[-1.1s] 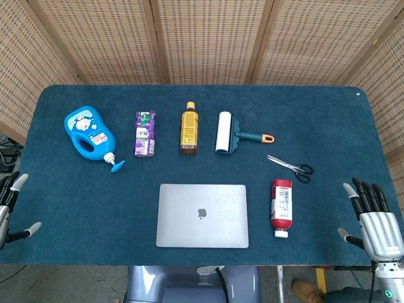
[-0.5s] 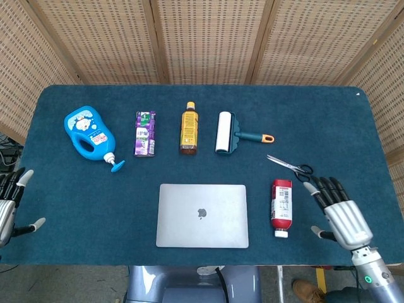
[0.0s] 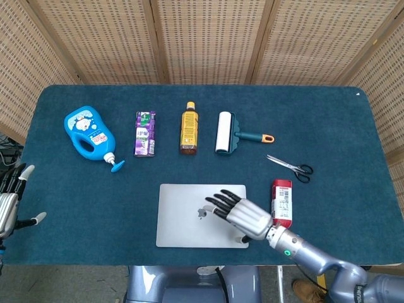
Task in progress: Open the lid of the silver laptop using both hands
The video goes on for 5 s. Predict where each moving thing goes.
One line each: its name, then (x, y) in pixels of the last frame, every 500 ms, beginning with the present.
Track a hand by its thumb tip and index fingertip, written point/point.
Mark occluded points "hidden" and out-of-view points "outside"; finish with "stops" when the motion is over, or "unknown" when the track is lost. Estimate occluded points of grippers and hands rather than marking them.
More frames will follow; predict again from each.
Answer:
silver laptop: (202, 216) (202, 216) (202, 216) (201, 214) (199, 206) (205, 191) (209, 184) stops
left robot hand: (45, 214)/(33, 166) (45, 212)/(33, 165) (46, 212)/(34, 165) (45, 212)/(34, 165) (46, 213)/(35, 166) (51, 213)/(44, 166) (75, 206)/(84, 175) (109, 210)/(127, 195) (136, 215)/(154, 206) (160, 215)/(176, 207) (167, 215)/(183, 208)
right robot hand: (238, 240)/(205, 208) (208, 252)/(172, 227) (205, 250)/(171, 226) (205, 249)/(172, 227) (198, 239)/(171, 223) (206, 212)/(182, 196) (216, 196)/(193, 175) (219, 192)/(196, 167) (219, 189)/(195, 164) (218, 187)/(194, 162) (219, 174)/(194, 148)

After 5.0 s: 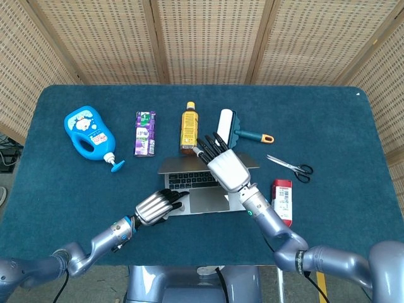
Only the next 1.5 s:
silver laptop: (208, 183) (208, 177) (207, 169) (206, 171)
right robot hand: (219, 174)/(194, 148) (218, 148)/(199, 121) (219, 133)/(205, 105) (221, 138)/(205, 109)

